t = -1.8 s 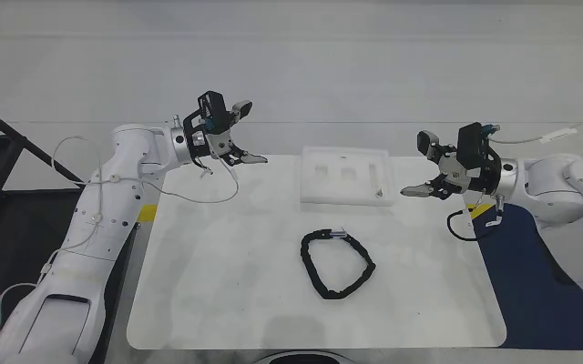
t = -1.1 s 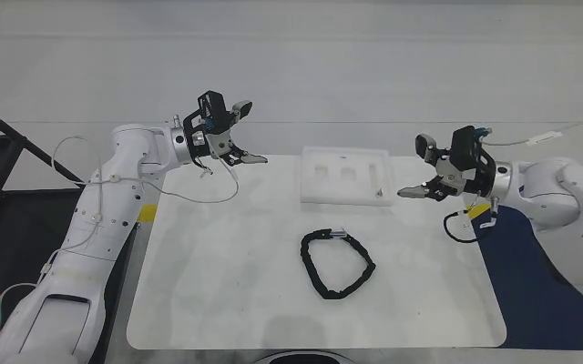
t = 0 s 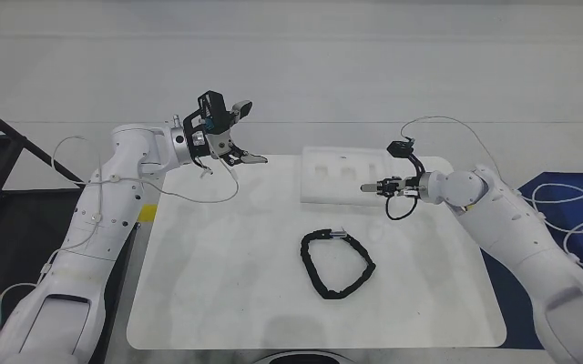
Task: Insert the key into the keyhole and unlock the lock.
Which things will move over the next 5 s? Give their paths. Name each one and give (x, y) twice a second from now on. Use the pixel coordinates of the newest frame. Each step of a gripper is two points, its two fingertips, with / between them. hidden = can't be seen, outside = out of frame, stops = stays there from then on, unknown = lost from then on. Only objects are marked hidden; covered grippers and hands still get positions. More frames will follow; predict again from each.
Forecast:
silver key: (379, 194) (379, 194) hidden hidden hidden (379, 194) (380, 192) (380, 190) (381, 188) (395, 193) (409, 197)
robot's right gripper: (361, 188)/(389, 186) (360, 186)/(390, 185) (359, 189)/(389, 186) (358, 194)/(390, 190) (358, 193)/(388, 190) (366, 193)/(382, 192) (369, 195)/(381, 194) (377, 191)/(378, 191) (383, 185)/(383, 185) (381, 181)/(382, 181) (406, 195)/(406, 195)

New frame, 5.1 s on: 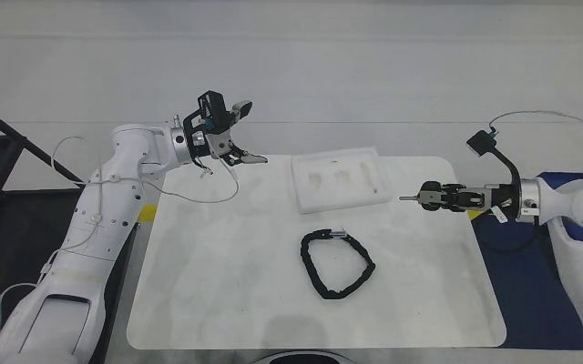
robot's left gripper: (249, 102)/(266, 161) (249, 102)/(266, 161) (279, 141)/(288, 195) (303, 180)/(300, 229) (305, 185)/(301, 233) (311, 188)/(312, 237) (327, 205)/(327, 254) (335, 213)/(334, 258) (337, 217)/(335, 251) (338, 223)/(337, 247) (337, 226)/(337, 244)

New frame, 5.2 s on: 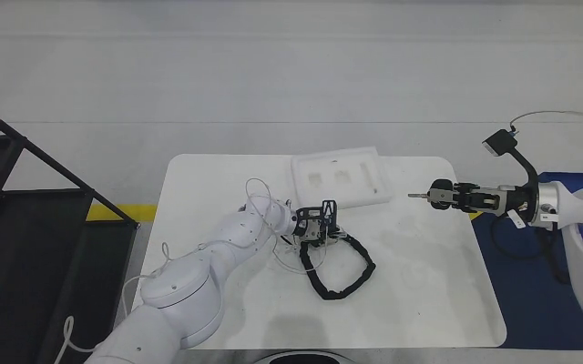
silver key: (422, 196) (422, 196) (422, 196) (422, 196) (422, 196) (422, 196) (422, 200) (421, 206) (425, 211) (434, 214) (435, 217)
black chain lock: (337, 263) (336, 261) (333, 259) (331, 258) (331, 258) (331, 258) (342, 250) (359, 237) (372, 227) (376, 222) (376, 222)
robot's left gripper: (337, 230)/(337, 241) (340, 226)/(340, 227) (330, 225)/(330, 226) (325, 212)/(329, 237) (327, 212)/(330, 238) (329, 224)/(329, 228) (340, 218)/(341, 219) (368, 211)/(368, 212) (385, 207)/(385, 209) (396, 200)/(395, 202) (396, 200)/(395, 202)
robot's right gripper: (426, 194)/(426, 193) (426, 194)/(426, 193) (426, 194)/(426, 193) (426, 194)/(426, 193) (426, 194)/(426, 193) (426, 194)/(426, 193) (426, 194)/(426, 193) (426, 194)/(426, 193) (435, 215)/(435, 215) (443, 213)/(443, 213) (443, 213)/(443, 213)

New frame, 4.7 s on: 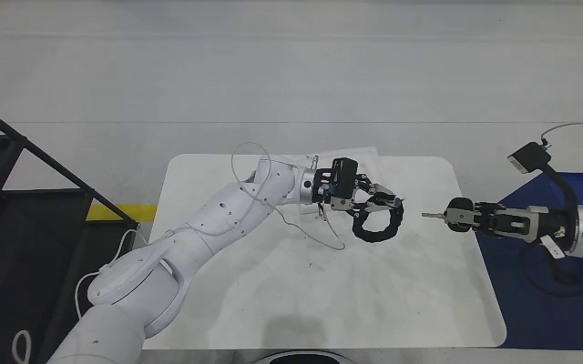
silver key: (437, 216) (434, 217) (438, 216) (438, 216) (437, 217) (433, 216) (426, 213) (418, 206) (414, 205) (403, 209) (398, 213)
black chain lock: (378, 220) (374, 224) (388, 227) (392, 228) (393, 228) (393, 229) (392, 229) (384, 229) (379, 234) (363, 234) (358, 237)
robot's left gripper: (396, 200)/(395, 202) (397, 197)/(397, 199) (415, 203)/(414, 205) (419, 210)/(419, 212) (420, 211)/(419, 213) (421, 212)/(421, 214) (424, 212)/(423, 214) (409, 205)/(408, 207) (402, 211)/(402, 213) (386, 212)/(386, 213) (379, 220)/(379, 222)
robot's right gripper: (443, 213)/(443, 213) (438, 216)/(439, 215) (442, 213)/(443, 213) (441, 215)/(441, 215) (439, 216)/(440, 216) (436, 214)/(436, 214) (428, 214)/(429, 214) (412, 224)/(443, 193) (422, 268)/(437, 212) (418, 263)/(436, 206) (407, 255)/(417, 185)

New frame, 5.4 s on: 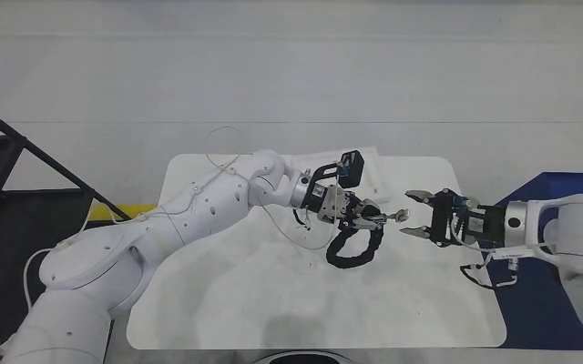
silver key: (395, 217) (399, 217) (399, 217) (386, 218) (373, 219) (360, 224) (351, 235) (350, 223) stops
black chain lock: (356, 240) (357, 239) (359, 240) (348, 241) (338, 242) (329, 244) stops
robot's left gripper: (379, 220)/(379, 222) (382, 221)/(382, 222) (384, 221)/(384, 222) (385, 216)/(385, 218) (371, 209)/(371, 211) (344, 225)/(344, 226) (345, 198)/(349, 233) (330, 141)/(331, 194) (293, 112)/(295, 176) (247, 100)/(257, 164) (241, 99)/(251, 163)
robot's right gripper: (401, 235)/(407, 193) (399, 228)/(404, 199) (400, 217)/(400, 216) (400, 221)/(400, 219) (402, 229)/(407, 210) (426, 234)/(437, 188) (421, 229)/(431, 184) (416, 210)/(425, 161) (415, 191)/(425, 140) (416, 181)/(426, 128) (417, 179)/(427, 127)

